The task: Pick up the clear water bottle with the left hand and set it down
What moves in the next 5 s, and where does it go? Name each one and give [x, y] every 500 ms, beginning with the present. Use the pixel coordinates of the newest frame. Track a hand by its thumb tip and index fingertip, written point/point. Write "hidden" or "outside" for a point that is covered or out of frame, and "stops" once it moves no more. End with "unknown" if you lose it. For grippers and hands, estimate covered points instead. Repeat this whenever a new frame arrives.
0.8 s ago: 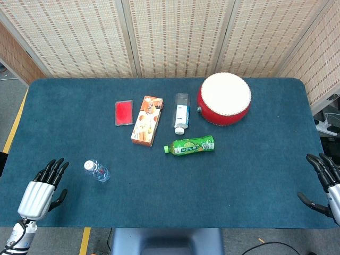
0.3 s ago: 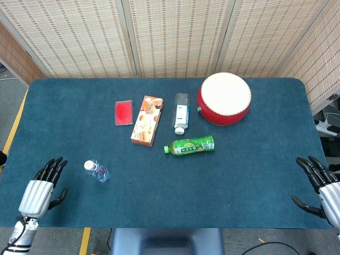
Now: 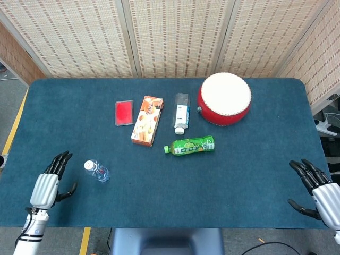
clear water bottle with white cap: [98, 171] [98, 171] [100, 170] [101, 170] [97, 171] [80, 160] [92, 160] [90, 159] [94, 161] [93, 161] [73, 154]
left robot hand: [76, 183]/[72, 154] [97, 183]/[89, 154] [104, 178]/[98, 152] [109, 173]/[106, 153] [104, 169]/[103, 159] [90, 159]/[89, 150] [89, 158]/[92, 147] [87, 156]/[89, 146] [91, 159]/[93, 148] [92, 159]/[94, 149] [83, 155]/[81, 146]
right robot hand: [288, 200]/[290, 163] [287, 201]/[287, 164] [287, 201]/[286, 164] [286, 201]/[285, 164] [286, 201]/[283, 164] [285, 202]/[283, 164] [284, 201]/[282, 164] [284, 201]/[281, 164] [284, 202]/[280, 165] stops

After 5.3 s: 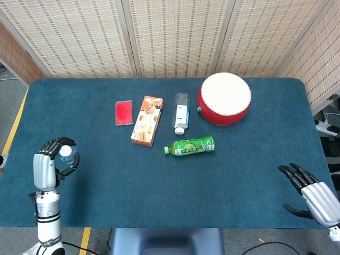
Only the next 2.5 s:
clear water bottle with white cap: [67, 154] [76, 157] [82, 160] [90, 162] [93, 164] [96, 165]
left robot hand: [78, 152]/[75, 144] [86, 156]/[84, 148] [91, 158]/[90, 150] [98, 159]/[96, 151] [99, 161]/[93, 146] [100, 163]/[88, 138]

